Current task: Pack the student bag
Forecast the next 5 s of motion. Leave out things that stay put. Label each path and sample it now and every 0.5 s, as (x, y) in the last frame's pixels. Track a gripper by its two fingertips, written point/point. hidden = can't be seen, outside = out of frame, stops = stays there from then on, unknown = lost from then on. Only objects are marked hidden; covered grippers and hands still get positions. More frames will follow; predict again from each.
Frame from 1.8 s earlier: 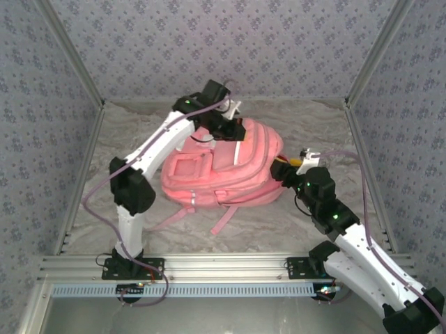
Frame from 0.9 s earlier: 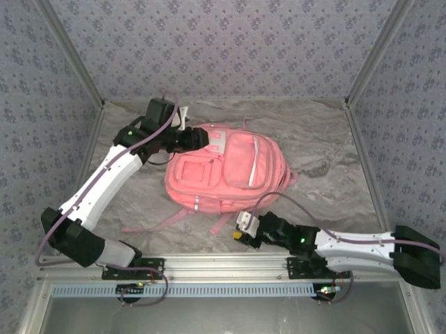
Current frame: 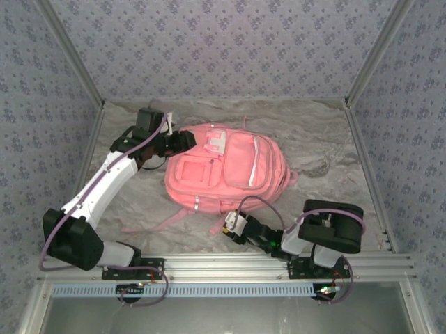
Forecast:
robot's left gripper: (186, 145)/(194, 142) (186, 145)/(194, 141) (186, 145)/(194, 142) (178, 151)/(187, 146) (160, 169)/(169, 160) (167, 193)/(176, 182) (173, 203)/(181, 194) (180, 197)/(182, 195) (181, 194)/(181, 194) stops
robot's right gripper: (225, 224)/(231, 214) (221, 215)/(226, 208) (218, 211)/(222, 207) (213, 214)/(217, 209) (213, 206)/(213, 206) (214, 207)/(214, 207) (214, 207)/(214, 206) (217, 207)/(217, 207) (216, 208)/(216, 208) (215, 210)/(218, 207) (213, 207)/(215, 204)

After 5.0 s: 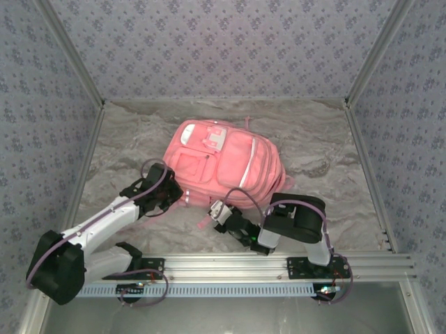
robot's left gripper: (179, 192)/(179, 192) (178, 192)/(179, 191) (176, 190)/(176, 190) (175, 189)/(175, 189) (175, 189)/(175, 189) (174, 189)/(174, 189) (174, 189)/(174, 189) (173, 188)/(173, 188) (172, 188)/(173, 188) (172, 187)/(172, 187) (173, 183)/(173, 183)
robot's right gripper: (213, 206)/(214, 204) (217, 205)/(217, 205) (224, 206)/(224, 206) (229, 206)/(229, 206) (232, 208)/(232, 208) (244, 208)/(244, 208) (241, 212)/(242, 212) (236, 212)/(241, 210) (242, 210)/(242, 210) (253, 209)/(253, 209) (258, 206)/(258, 206)

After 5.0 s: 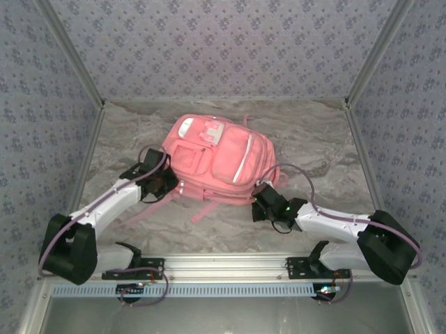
pink backpack: (218, 159) (216, 150) (214, 141) stops
robot's left gripper: (173, 183)/(173, 183) (169, 157)/(174, 153) (160, 168)/(171, 158) (175, 178)/(184, 169) (186, 180)/(192, 173) (193, 176)/(193, 176) (192, 176)/(192, 176) (191, 176)/(191, 176) (190, 171)/(190, 171) (190, 168)/(190, 168) (189, 168)/(189, 168)
robot's right gripper: (257, 207)/(258, 207) (237, 205)/(237, 205) (208, 196)/(208, 196) (202, 194)/(202, 194) (199, 195)/(199, 195) (199, 196)/(199, 196) (206, 197)/(206, 197) (209, 199)/(209, 199) (210, 197)/(210, 197) (216, 193)/(216, 193) (223, 193)/(223, 193)

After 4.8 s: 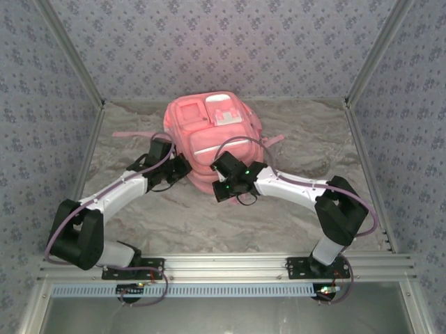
pink backpack: (213, 141) (213, 141) (212, 142) (210, 143) (210, 143) (209, 143) (207, 143) (206, 143) (206, 143) (204, 142) (199, 143)
robot's left gripper: (189, 168)/(189, 168) (189, 168)/(189, 168) (177, 177)/(185, 168) (183, 188)/(190, 178) (189, 179)/(189, 179) (183, 177)/(183, 177) (172, 174)/(172, 174) (173, 182)/(181, 171) (189, 186)/(194, 180) (180, 178)/(180, 178) (162, 180)/(164, 177)
robot's right gripper: (219, 192)/(219, 192) (227, 192)/(228, 192) (210, 199)/(210, 199) (203, 197)/(203, 197) (208, 198)/(208, 198) (218, 196)/(218, 196) (220, 192)/(220, 192) (211, 194)/(211, 194) (211, 194)/(211, 194) (212, 192)/(212, 192) (216, 187)/(216, 187)

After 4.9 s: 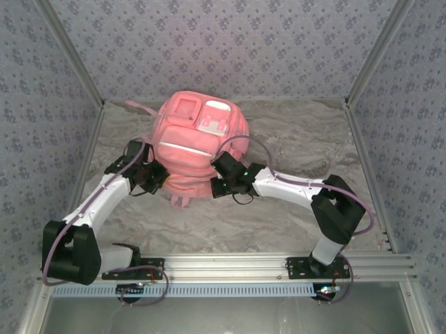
pink backpack: (199, 143) (199, 144) (199, 144) (199, 143) (199, 143) (197, 143) (196, 143) (204, 145) (219, 149) (233, 153) (237, 154)
robot's left gripper: (166, 178)/(166, 178) (163, 183)/(171, 171) (186, 189)/(195, 179) (191, 183)/(191, 183) (185, 179)/(185, 179) (180, 180)/(180, 180) (180, 179)/(180, 179) (186, 182)/(186, 182) (221, 186)/(221, 186) (240, 191)/(240, 191) (258, 194)/(267, 190)
robot's right gripper: (216, 187)/(216, 187) (210, 189)/(210, 189) (210, 189)/(210, 189) (213, 191)/(213, 191) (216, 187)/(216, 187) (222, 182)/(222, 182) (232, 177)/(232, 177) (240, 171)/(240, 171) (264, 169)/(264, 169) (278, 174)/(291, 180) (285, 161)/(300, 167)

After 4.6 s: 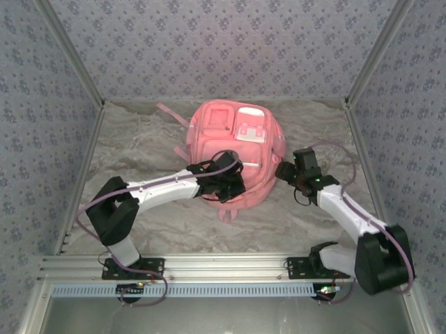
robot's left gripper: (242, 192)/(242, 192) (256, 190)/(265, 186) (195, 142)/(216, 142) (131, 150)/(155, 147) (127, 163)/(151, 160) (119, 163)/(143, 158) (122, 163)/(145, 159) (129, 160)/(152, 158) stops
robot's right gripper: (281, 170)/(296, 177) (284, 161)/(299, 167) (264, 162)/(290, 160) (279, 155)/(306, 150) (289, 156)/(315, 153) (304, 158)/(331, 161) (313, 166)/(337, 173) (298, 151)/(322, 152) (297, 156)/(321, 158) stops

